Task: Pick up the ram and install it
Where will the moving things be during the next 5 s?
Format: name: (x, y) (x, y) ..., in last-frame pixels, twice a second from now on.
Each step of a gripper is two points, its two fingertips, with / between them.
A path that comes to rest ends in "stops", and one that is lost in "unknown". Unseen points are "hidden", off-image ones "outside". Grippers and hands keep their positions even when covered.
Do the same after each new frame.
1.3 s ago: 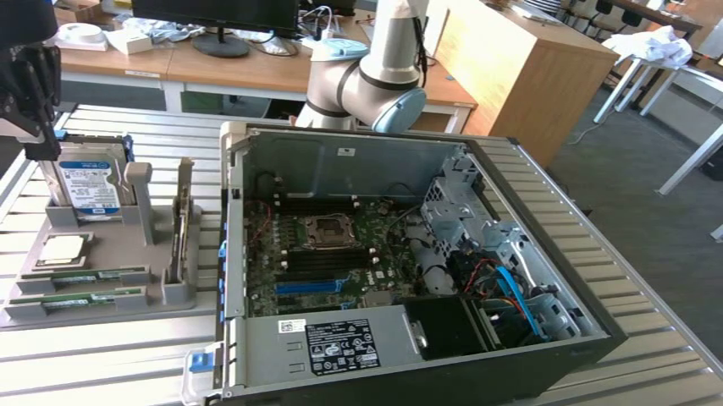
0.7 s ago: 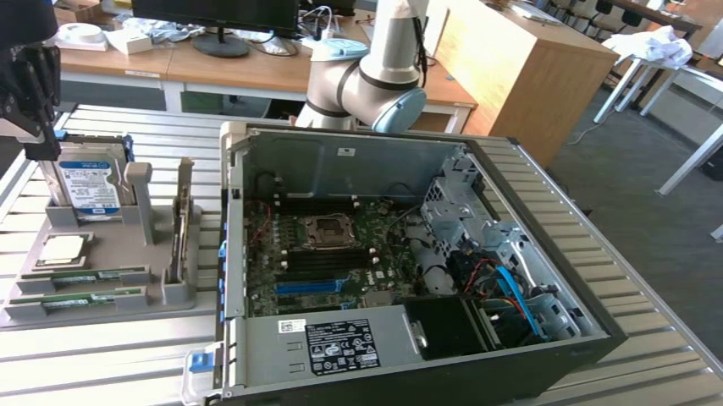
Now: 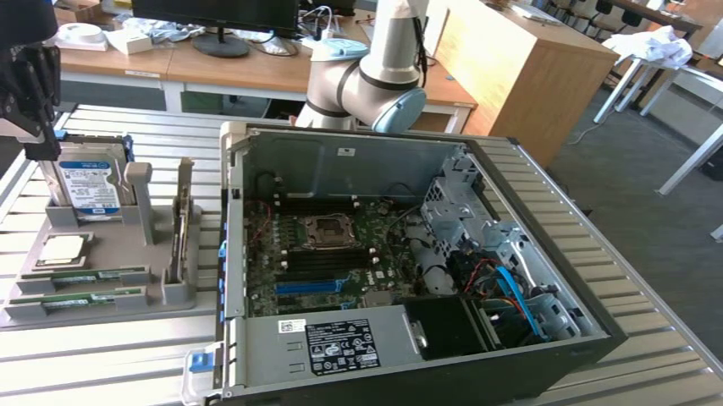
gripper: (47, 158)/(47, 158) (48, 156)/(46, 160) (50, 152)/(44, 164) (52, 150)/(42, 165) (51, 150)/(42, 165) (52, 152)/(43, 167) (53, 155)/(45, 171) (55, 160)/(46, 175) (56, 163)/(48, 179) (57, 166)/(49, 182) (58, 169)/(50, 185)

